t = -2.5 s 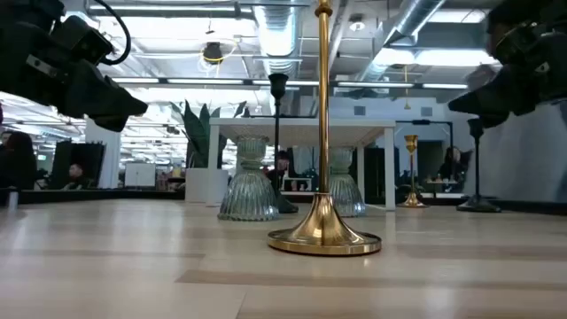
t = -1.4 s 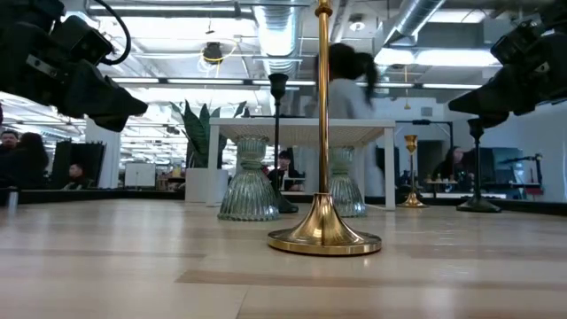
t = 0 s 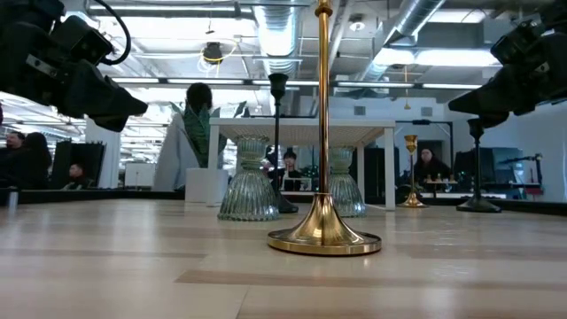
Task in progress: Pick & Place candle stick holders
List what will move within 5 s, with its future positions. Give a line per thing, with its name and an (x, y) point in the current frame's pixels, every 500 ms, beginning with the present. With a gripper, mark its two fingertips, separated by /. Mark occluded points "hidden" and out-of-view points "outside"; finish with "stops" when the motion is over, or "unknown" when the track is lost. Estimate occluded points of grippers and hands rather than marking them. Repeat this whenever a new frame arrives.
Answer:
robot's left gripper: (146, 112)/(145, 112) (146, 111)/(146, 110) (151, 97)/(151, 95) (152, 91)/(152, 90) (158, 92)/(158, 90) (166, 76)/(166, 76) (173, 55)/(173, 55) stops
robot's right gripper: (451, 106)/(451, 106) (451, 106)/(451, 106) (450, 105)/(450, 105) (450, 105)/(450, 105) (447, 94)/(447, 94) (444, 65)/(444, 65) (463, 26)/(463, 26) (454, 33)/(454, 33) (483, 52)/(483, 52) (506, 67)/(506, 67) (530, 108)/(530, 108)

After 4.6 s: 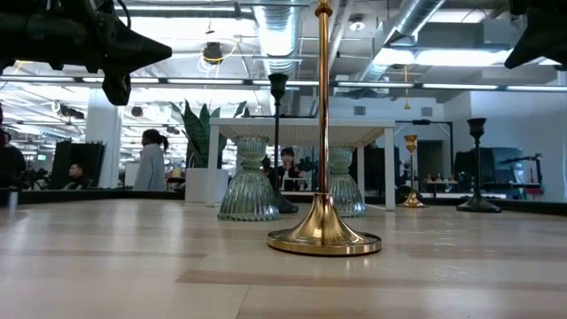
robot's right gripper: (506, 67)/(506, 67) (518, 112)/(518, 112) (485, 99)/(485, 99) (467, 22)/(467, 22) (439, 3)/(439, 3) (415, 4)/(415, 4) (407, 19)/(407, 19) (453, 50)/(453, 50) (505, 45)/(505, 45) (500, 85)/(500, 85) (519, 103)/(519, 103)

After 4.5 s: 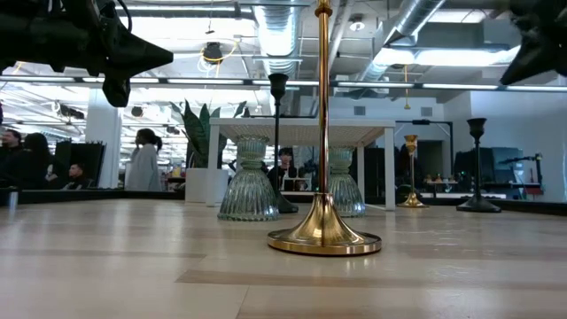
short black candlestick holder: (478, 166) (478, 166) (478, 166) (478, 166) (478, 166) (478, 166) (478, 166) (477, 164) (473, 158) (458, 132) (429, 79)
robot's right gripper: (500, 85)/(500, 85) (519, 103)/(519, 103) (499, 132)/(499, 132) (493, 137)/(493, 137) (484, 131)/(484, 131) (482, 139)/(497, 147) (457, 136)/(479, 145) (456, 146)/(472, 149) (461, 147)/(463, 148) (447, 120)/(449, 120) (424, 59)/(425, 60)

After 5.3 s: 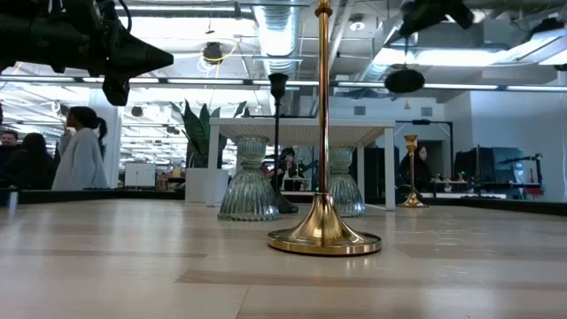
short black candlestick holder: (406, 49) (345, 33) (303, 44) (276, 60) (280, 48) (285, 40) (286, 41) (288, 42) (285, 40) (277, 33) (276, 32)
robot's left gripper: (175, 64)/(175, 64) (175, 63)/(175, 63) (175, 63)/(175, 63) (175, 65)/(175, 65) (187, 46)/(187, 46) (234, 52)/(234, 52) (271, 45)/(272, 45) (281, 36)/(282, 36) (281, 45)/(286, 38) (283, 38)/(289, 28) (287, 33)/(288, 30)
robot's right gripper: (399, 34)/(400, 35) (342, 12)/(344, 13) (297, 26)/(298, 26) (273, 41)/(273, 42) (281, 33)/(281, 33) (282, 24)/(283, 25) (284, 27)/(284, 28) (283, 26)/(283, 27) (280, 21)/(280, 22) (273, 9)/(273, 10) (274, 10)/(274, 12)

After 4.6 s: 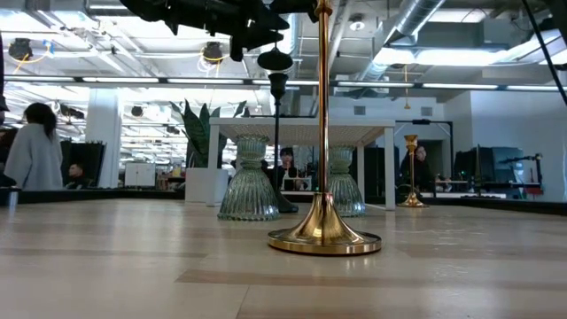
short black candlestick holder: (276, 32) (276, 32) (277, 33) (277, 34) (278, 55) (272, 68) (268, 81) (266, 88) (265, 89) stops
robot's left gripper: (284, 37)/(289, 28) (287, 32)/(288, 30) (287, 32)/(287, 31) (286, 33)/(287, 33) (283, 51)/(283, 51) (282, 70)/(282, 70) (274, 86)/(274, 86) (270, 95)/(271, 95) (267, 97)/(268, 97) stops
robot's right gripper: (273, 9)/(273, 10) (274, 12)/(275, 13) (275, 14)/(276, 16) outside outside outside outside outside stops

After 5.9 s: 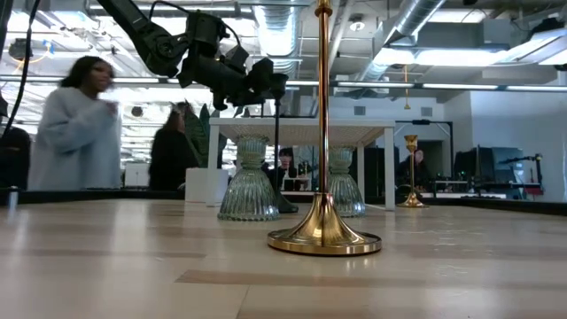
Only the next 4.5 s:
robot's left gripper: (264, 100)/(273, 96) (262, 98)/(275, 94) (257, 70)/(270, 65) (261, 43)/(271, 32) outside outside stops
robot's right gripper: outside outside outside outside outside outside (431, 21)/(431, 21) (401, 36)/(401, 36) (403, 69)/(403, 69) (425, 92)/(425, 92)

